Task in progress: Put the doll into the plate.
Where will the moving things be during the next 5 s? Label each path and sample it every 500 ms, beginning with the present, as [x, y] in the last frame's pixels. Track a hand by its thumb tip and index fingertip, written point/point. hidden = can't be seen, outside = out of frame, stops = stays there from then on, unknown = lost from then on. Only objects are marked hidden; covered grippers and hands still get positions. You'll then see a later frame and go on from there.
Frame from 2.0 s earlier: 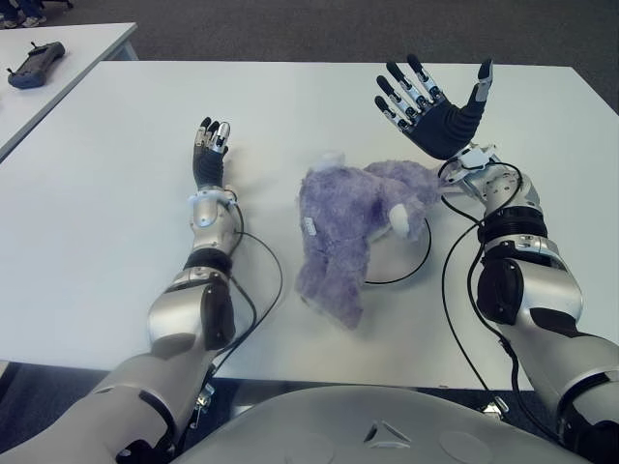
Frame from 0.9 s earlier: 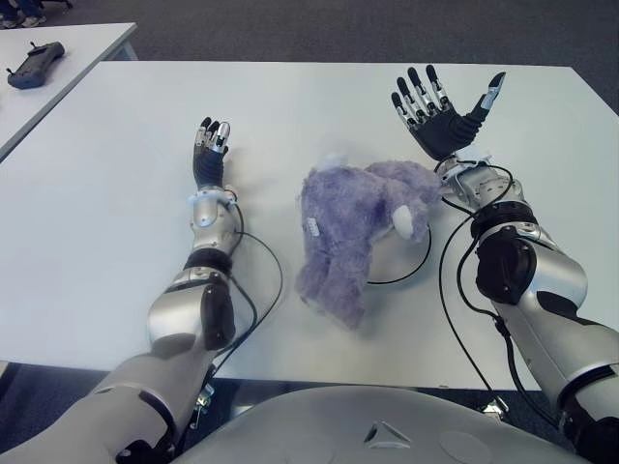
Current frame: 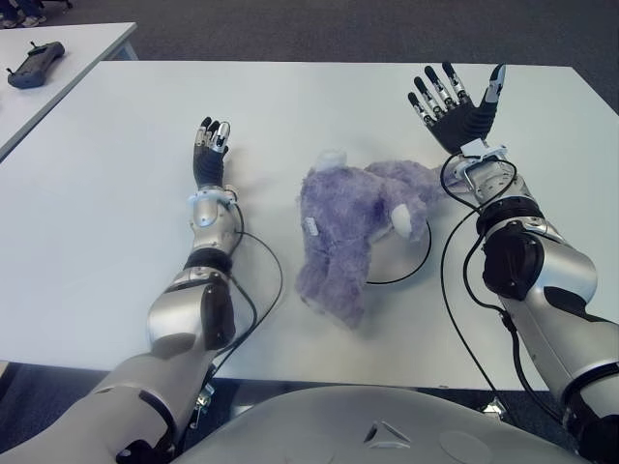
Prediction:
purple plush bunny doll: [364, 223] [364, 223] [364, 223] [364, 223] [364, 223] [364, 223] [364, 223] [364, 223] [360, 223] [353, 221] [343, 222]
white plate with black rim: [377, 235] [377, 235] [377, 235] [377, 235] [377, 235] [377, 235] [377, 235] [377, 235] [373, 234] [366, 232] [361, 230]
right robot hand: [502, 66]/[446, 64] [491, 69]/[463, 64] [500, 68]/[483, 63] [477, 83]/[486, 70] [452, 109]/[483, 82] [449, 138]/[488, 99] [457, 153]/[496, 118] [457, 155]/[494, 128] [459, 145]/[494, 127] [446, 138]/[479, 124] [415, 138]/[445, 122]

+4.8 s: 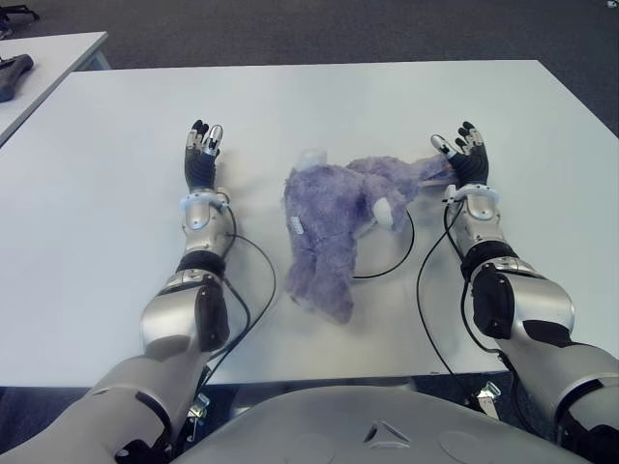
purple plush bunny doll: [347, 219] [336, 227] [327, 231] [316, 236] [308, 242] [305, 243] [302, 245] stops
white plate with black rim: [361, 230] [361, 231] [355, 232] [345, 236] [337, 239] [333, 241] [330, 242] [329, 243] [327, 243] stops
right robot hand: [432, 137]/[464, 123] [390, 139]/[416, 120] [373, 140]/[398, 120] [360, 141]/[384, 120] [347, 145]/[369, 122] [342, 147]/[366, 123] [337, 149]/[363, 123] [335, 151]/[361, 123] [333, 151]/[359, 123] stops

